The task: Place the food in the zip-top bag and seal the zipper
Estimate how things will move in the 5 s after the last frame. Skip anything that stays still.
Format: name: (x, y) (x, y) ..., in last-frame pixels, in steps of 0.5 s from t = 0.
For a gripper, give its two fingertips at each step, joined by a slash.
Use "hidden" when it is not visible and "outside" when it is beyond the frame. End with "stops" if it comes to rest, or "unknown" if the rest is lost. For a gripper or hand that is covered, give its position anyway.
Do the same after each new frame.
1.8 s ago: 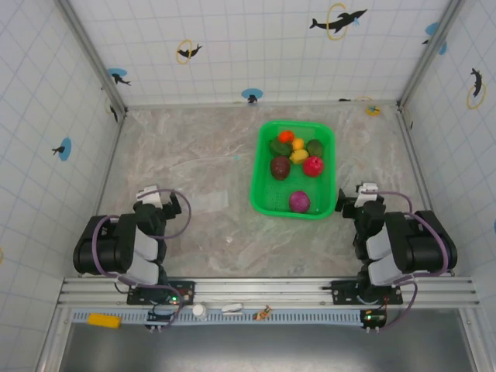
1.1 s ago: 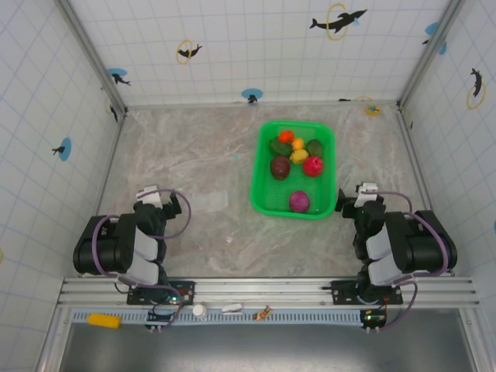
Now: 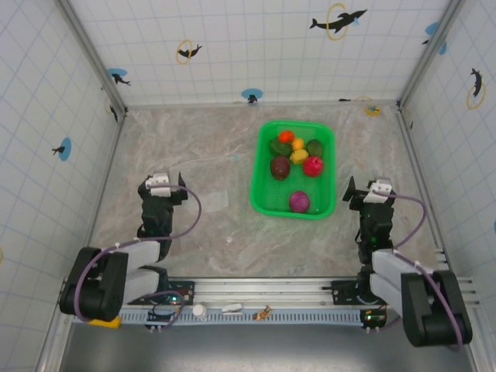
clear zip-top bag: (205, 198) (205, 198) (205, 198) (205, 198) (206, 200) (206, 202) (206, 202) (206, 202) (206, 202) (206, 204) (197, 183)
robot's left gripper: (150, 176)/(178, 174) (187, 137)/(217, 137) (186, 160)/(202, 137) (192, 169)/(200, 147) (196, 176)/(201, 159) (199, 170)/(201, 165) (195, 173)/(202, 160) (194, 176)/(201, 158) (198, 179)/(204, 163) (198, 179)/(201, 170) (196, 156)/(196, 156)
robot's right gripper: (352, 177)/(381, 182) (314, 152)/(347, 150) (287, 158)/(317, 159) (272, 174)/(303, 172) (257, 186)/(288, 179) (258, 182)/(291, 175) (261, 183)/(292, 175) (261, 183)/(293, 175) (262, 185)/(294, 177) (264, 184)/(294, 176) (268, 176)/(295, 170)

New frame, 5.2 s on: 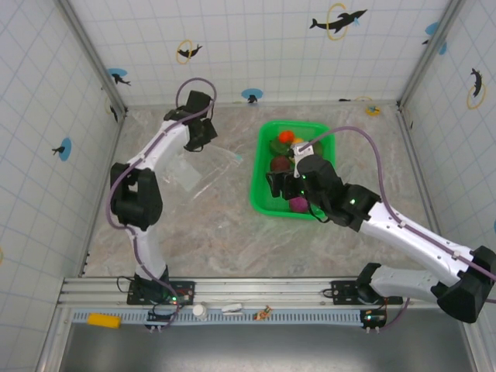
clear zip-top bag: (192, 172) (212, 175) (225, 191) (230, 191) (236, 195) (236, 197) (236, 197) (236, 196) (239, 196) (239, 195) (240, 191)
robot's left gripper: (204, 139)/(204, 139) (232, 160)/(232, 160) (247, 186)/(247, 186) (251, 186)/(251, 186) (248, 187)/(252, 187) (243, 176)/(259, 178) (240, 178)/(260, 182) (237, 176)/(256, 180) (237, 181)/(256, 185) (241, 189)/(249, 190) (250, 188)/(253, 188)
robot's right gripper: (268, 175)/(294, 169) (265, 177)/(283, 173) (248, 195)/(259, 193) (250, 197)/(250, 197) (258, 200)/(258, 200) (255, 202)/(255, 202) (255, 201)/(255, 201) (258, 199)/(258, 199) (260, 197)/(260, 197) stops

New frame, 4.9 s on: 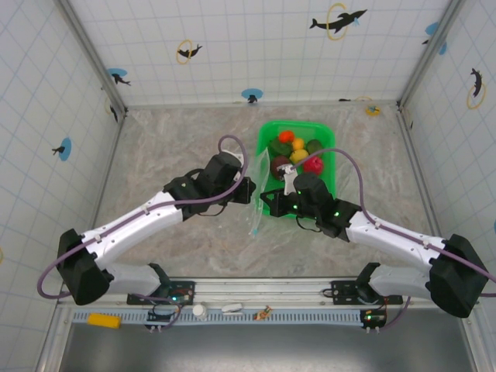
clear zip-top bag: (240, 192) (240, 188) (239, 175) (231, 179) (225, 184) (231, 184) (229, 187) (234, 182) (239, 177) (241, 177) (236, 173)
round purple vegetable: hidden hidden (299, 202) (299, 202) (299, 202) (299, 202) (302, 201) (277, 180) (257, 165) (253, 174) (227, 179)
robot's left gripper: (250, 186)/(255, 187) (248, 185)/(248, 185) (228, 166)/(228, 166) (229, 167)/(229, 167) (234, 174)/(234, 174) (241, 172)/(241, 172) (239, 175)/(239, 175) (241, 169)/(241, 169) (243, 161)/(243, 161) (244, 160)/(244, 160) (239, 156)/(239, 156)
robot's right gripper: (261, 196)/(261, 196) (263, 193)/(263, 193) (271, 186)/(271, 186) (259, 182)/(268, 181) (281, 181)/(304, 181) (288, 196)/(312, 201) (294, 195)/(311, 197) (271, 158)/(287, 158) (250, 161)/(264, 160) (245, 175)/(261, 172) (239, 171)/(260, 167)

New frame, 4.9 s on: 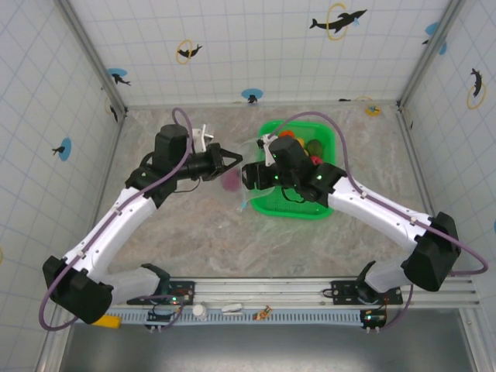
clear zip-top bag: (239, 175) (226, 164) (234, 169) (241, 174) (244, 175) (249, 175) (253, 176) (252, 174) (250, 170) (244, 167) (238, 167)
round purple vegetable: (232, 180) (210, 178) (221, 195) (230, 208) (230, 208) (230, 208) (231, 208) (230, 207) (227, 197) (224, 190) (223, 186)
dark red apple: hidden (280, 167) (280, 167) (280, 167) (284, 159) (292, 141) (280, 138) (269, 161) (246, 182) (232, 197) (231, 199)
robot's left gripper: (241, 158)/(241, 158) (221, 147)/(221, 147) (220, 150)/(220, 150) (234, 162)/(234, 162) (238, 164)/(238, 164) (249, 164)/(249, 164) (257, 164)/(257, 164) (255, 151)/(255, 151) (254, 151)/(254, 151) (241, 151)/(241, 151) (235, 158)/(235, 158)
robot's right gripper: (239, 173)/(261, 168) (259, 146)/(278, 145) (269, 159)/(293, 160) (269, 164)/(291, 165) (273, 166)/(291, 167) (287, 138)/(306, 138) (265, 142)/(281, 138) (262, 165)/(281, 160) (258, 170)/(282, 161) (287, 146)/(309, 144) (294, 161)/(317, 161)

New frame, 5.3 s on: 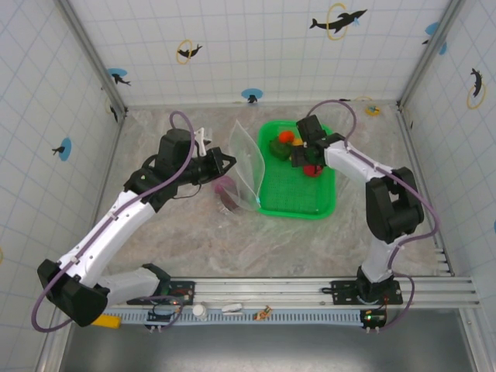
bright red pomegranate: (313, 166) (310, 168) (309, 164) (296, 152) (268, 151) (251, 157) (243, 163) (236, 168) (233, 169) (235, 167) (235, 165)
robot's right gripper: (297, 158)/(320, 156) (299, 167)/(321, 165) (298, 165)/(316, 164) (291, 142)/(309, 142) (255, 152)/(270, 146) (239, 157)/(253, 153) (252, 160)/(270, 155) (246, 160)/(270, 152) (246, 158)/(269, 151) (284, 134)/(301, 136) (293, 144)/(305, 147)

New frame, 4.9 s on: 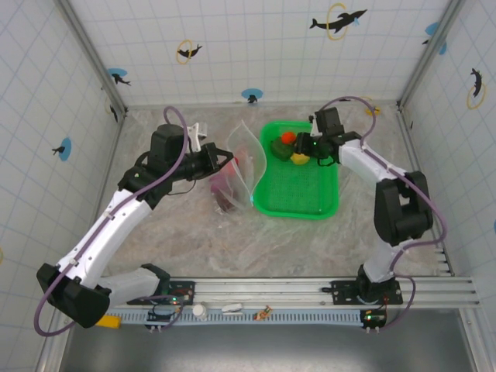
small oranges on a stem: (291, 140) (291, 140) (291, 140) (291, 140) (284, 141) (266, 145) (248, 149) (238, 168) (239, 178) stops
robot's right gripper: (292, 145)/(306, 148) (289, 141)/(300, 143) (293, 148)/(298, 150) (293, 150)/(294, 150) (297, 149)/(297, 150) (290, 139)/(290, 139) (259, 165)/(260, 165) (256, 176)/(265, 175) (261, 162)/(270, 161) (279, 142)/(289, 142) (272, 141)/(290, 137)

